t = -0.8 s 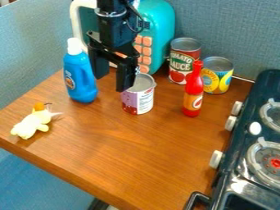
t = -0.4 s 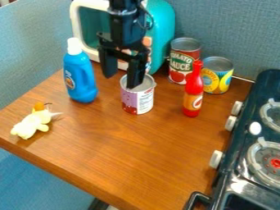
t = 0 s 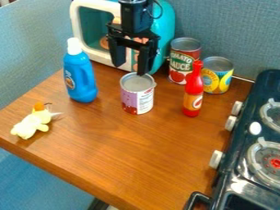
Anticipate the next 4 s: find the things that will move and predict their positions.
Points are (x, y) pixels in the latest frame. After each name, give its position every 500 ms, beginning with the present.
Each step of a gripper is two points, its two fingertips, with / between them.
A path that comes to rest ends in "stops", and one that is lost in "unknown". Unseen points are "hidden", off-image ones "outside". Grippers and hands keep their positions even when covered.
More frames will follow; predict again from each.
purple and white can: (137, 93) (137, 93) (137, 93) (137, 93) (137, 93) (135, 96) (125, 110) (120, 117) (119, 119)
black robot gripper: (119, 65)/(142, 74) (125, 63)/(149, 72) (133, 67)/(155, 75) (131, 72)/(154, 81) (129, 74)/(152, 82) (116, 79)/(138, 91) (100, 93)/(122, 107) (83, 96)/(106, 110) (71, 78)/(95, 91)

